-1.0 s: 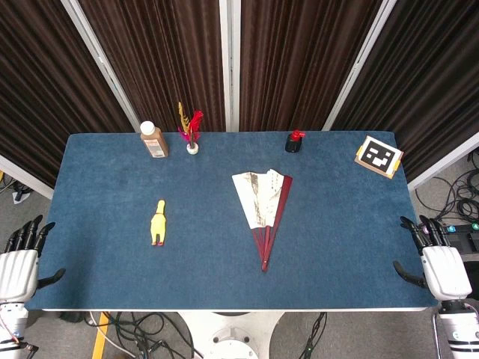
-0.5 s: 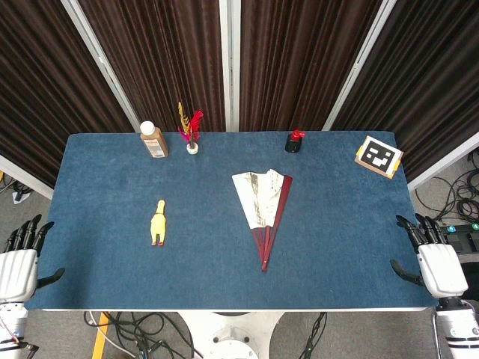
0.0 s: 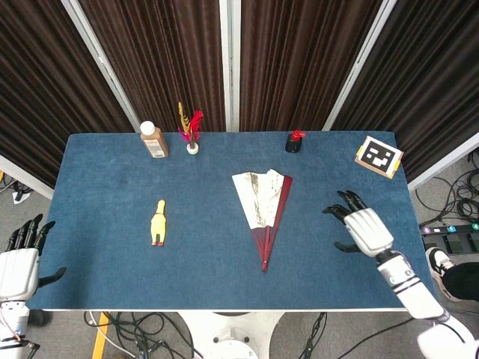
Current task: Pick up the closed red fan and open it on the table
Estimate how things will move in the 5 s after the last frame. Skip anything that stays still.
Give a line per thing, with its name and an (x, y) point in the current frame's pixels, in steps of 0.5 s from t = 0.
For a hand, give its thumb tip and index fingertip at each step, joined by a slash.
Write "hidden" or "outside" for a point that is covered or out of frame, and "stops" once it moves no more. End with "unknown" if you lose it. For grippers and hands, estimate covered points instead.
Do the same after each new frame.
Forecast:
red and white folding fan: (263, 207) (263, 207) (262, 207) (260, 205) (258, 200) (266, 195) (258, 199) (237, 209) (221, 214) (215, 215) (212, 215)
left robot hand: (65, 268)/(55, 222) (64, 269)/(52, 223) (63, 269)/(52, 223) (63, 270)/(51, 223) (63, 263)/(50, 216) (97, 233)/(83, 183) (145, 219)/(139, 168) (183, 229)/(198, 184) (220, 227)/(224, 190) (222, 224)/(222, 197) (211, 219)/(219, 200)
right robot hand: (335, 244)/(323, 211) (290, 229)/(278, 203) (281, 222)/(271, 201) (275, 220)/(267, 205) (267, 210)/(257, 198) (266, 202)/(255, 189) (261, 204)/(250, 190) (246, 211)/(235, 196) (234, 215)/(224, 199) (230, 215)/(220, 200) (226, 215)/(219, 199)

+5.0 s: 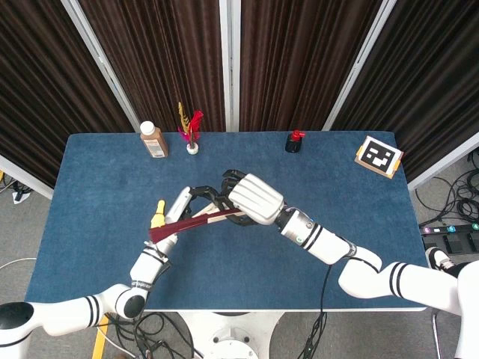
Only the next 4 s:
red and white folding fan: (212, 215) (214, 209) (228, 202) (239, 194) (246, 195) (253, 200) (259, 203) stops
left robot hand: (211, 219)/(219, 200) (200, 213)/(204, 203) (165, 208)/(164, 197) (156, 207)/(155, 196) (162, 208)/(164, 200) (169, 209)/(176, 194) (172, 209)/(184, 170) (174, 215)/(177, 168) (117, 217)/(107, 168)
right robot hand: (226, 215)/(219, 199) (234, 214)/(224, 197) (262, 214)/(252, 201) (272, 215)/(267, 206) (280, 221)/(275, 214) (289, 225)/(281, 211) (299, 229)/(284, 201) (317, 228)/(300, 197) (362, 236)/(354, 188)

